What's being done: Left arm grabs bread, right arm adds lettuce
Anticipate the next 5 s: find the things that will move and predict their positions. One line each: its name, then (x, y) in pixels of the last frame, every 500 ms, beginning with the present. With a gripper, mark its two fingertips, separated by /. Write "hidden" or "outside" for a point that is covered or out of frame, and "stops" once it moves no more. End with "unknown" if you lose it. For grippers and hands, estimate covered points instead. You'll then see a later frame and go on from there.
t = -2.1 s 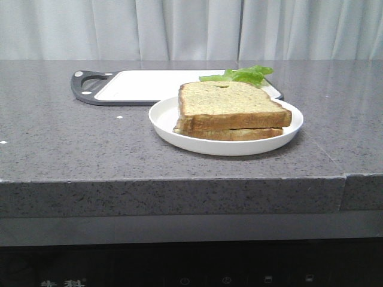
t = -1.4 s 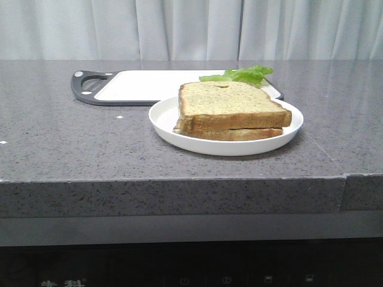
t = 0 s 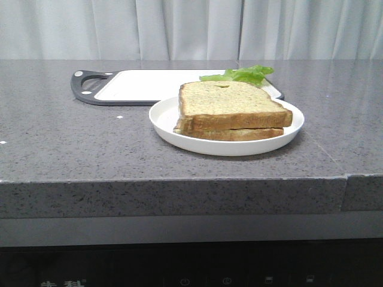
toasted bread slice: (231, 106) (231, 106) (231, 106) (231, 106) (233, 107) (239, 107) (217, 88) (149, 18) (49, 2) (22, 4) (12, 6)
round white plate: (226, 124) (226, 124) (226, 124) (226, 124) (228, 124) (235, 126) (230, 125) stops
toasted bread slice: (227, 118) (227, 118) (227, 118) (227, 118) (229, 119) (235, 121) (229, 119) stops
left gripper: outside outside outside (166, 88)/(231, 76) (179, 106)/(223, 98) (191, 102)/(207, 97) (175, 72)/(186, 67) outside outside outside outside

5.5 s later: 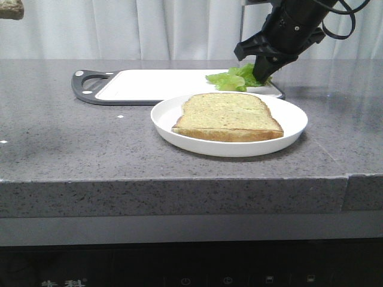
toasted bread slice: (3, 7) (5, 6) (5, 5) (5, 6) (5, 9) (8, 8) (72, 9) (218, 18) (248, 56) (246, 75) (245, 90)
green lettuce leaf: (239, 78) (234, 42) (232, 89) (230, 85) (229, 95) (232, 109) (232, 109) (232, 109) (231, 110) (231, 112) (230, 114)
left gripper: outside outside outside outside outside outside outside (189, 17)/(200, 4) (183, 37)/(195, 24) (161, 28)/(177, 13) (144, 21)/(163, 5)
right gripper: (256, 78)/(261, 82) (254, 41)/(260, 47) (260, 87)/(267, 96) (255, 84)/(262, 96) (248, 83)/(285, 80) (247, 71)/(285, 69) outside outside outside outside outside

